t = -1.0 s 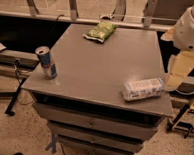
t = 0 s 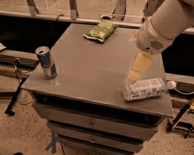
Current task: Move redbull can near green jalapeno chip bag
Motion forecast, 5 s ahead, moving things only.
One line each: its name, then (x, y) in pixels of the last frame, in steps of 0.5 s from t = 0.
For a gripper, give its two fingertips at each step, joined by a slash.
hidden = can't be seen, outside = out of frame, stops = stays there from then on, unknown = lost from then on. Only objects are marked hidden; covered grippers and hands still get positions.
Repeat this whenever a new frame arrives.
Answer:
blue and silver Red Bull can: (47, 63) (47, 63) (47, 63) (47, 63) (47, 63) (47, 63) (47, 63) (48, 63) (50, 62) (62, 54) (74, 48)
robot gripper with yellow fingers: (129, 82)/(130, 41) (107, 78)/(111, 40) (107, 77)/(112, 39) (87, 78)/(96, 43) (65, 75)/(78, 44) (50, 76)/(64, 47) (37, 77)/(51, 51) (31, 73)/(43, 53) (34, 67)/(41, 57) (49, 58)/(54, 49) (61, 50)/(66, 42)

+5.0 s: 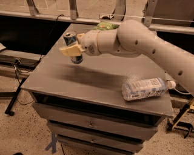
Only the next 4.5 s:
blue and silver Red Bull can: (74, 48) (81, 44) (92, 36) (104, 29) (112, 26) (113, 28) (114, 31) stops
robot gripper with yellow fingers: (61, 50)/(66, 42) (69, 46)/(74, 38) (81, 38)/(85, 31) (94, 30)/(98, 23) (103, 27)/(106, 21) (105, 28)/(108, 23) (106, 30)/(109, 25) (106, 31)/(109, 25) (102, 34)/(108, 23) (111, 36)/(120, 23)

